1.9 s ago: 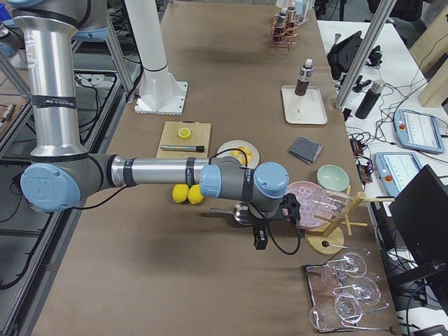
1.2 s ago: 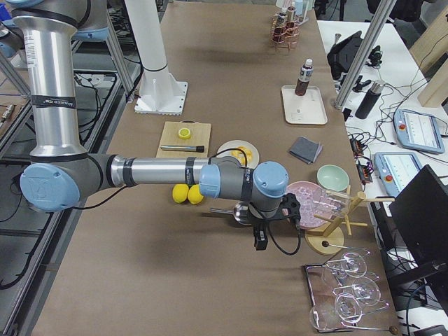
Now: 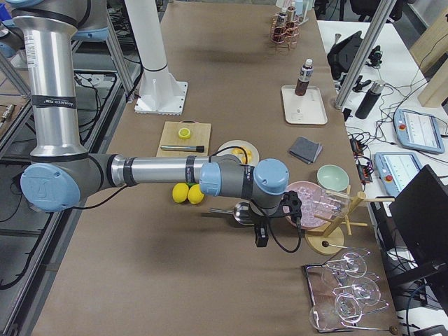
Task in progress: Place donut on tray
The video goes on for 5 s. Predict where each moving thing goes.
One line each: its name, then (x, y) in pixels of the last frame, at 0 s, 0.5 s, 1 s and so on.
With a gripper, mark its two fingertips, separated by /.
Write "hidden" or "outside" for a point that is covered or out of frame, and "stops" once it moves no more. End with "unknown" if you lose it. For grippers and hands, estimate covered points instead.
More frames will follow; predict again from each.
white plate: (238, 157) (238, 157) (238, 157) (238, 157) (238, 157) (238, 157) (238, 157) (238, 157) (245, 148) (254, 138) (270, 127)
yellow glazed donut: (242, 155) (242, 155) (242, 155) (242, 155) (242, 155) hidden hidden hidden hidden (257, 138) (273, 127)
black gripper: (261, 246)/(261, 243) (262, 236)/(262, 233) (260, 223)/(260, 219) (251, 203)/(251, 200) (242, 184)/(243, 180) (239, 179)/(239, 175) (238, 179)/(238, 175) (237, 180)/(237, 175) (240, 168)/(242, 164) (246, 156)/(248, 153) (263, 144)/(265, 140)

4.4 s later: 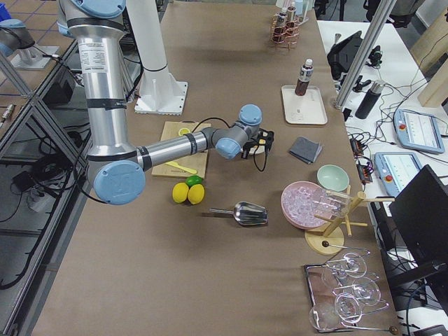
white plate: (251, 140) (267, 129) (284, 117) (299, 106) (301, 106) (303, 105) (304, 105) (304, 107) stops
yellow glazed donut: (255, 139) (271, 128) (287, 117) (303, 107) (305, 106) (307, 105) (308, 105) (307, 107) stops
black gripper: (244, 158)/(245, 155) (261, 146)/(262, 142) (278, 134)/(279, 130) (294, 122)/(296, 118) (297, 119)/(298, 116) (299, 116)/(300, 113) (301, 117)/(302, 113) (301, 121)/(302, 118) (301, 126)/(302, 122) (285, 153)/(286, 149) (268, 180)/(269, 177)

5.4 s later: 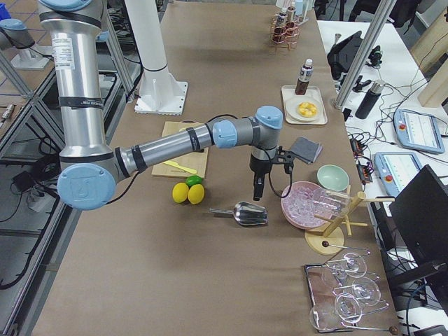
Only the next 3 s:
black gripper: (256, 200)/(258, 197) (254, 224)/(256, 220) (252, 240)/(254, 236) (250, 243)/(251, 240) (247, 247)/(248, 244) stops

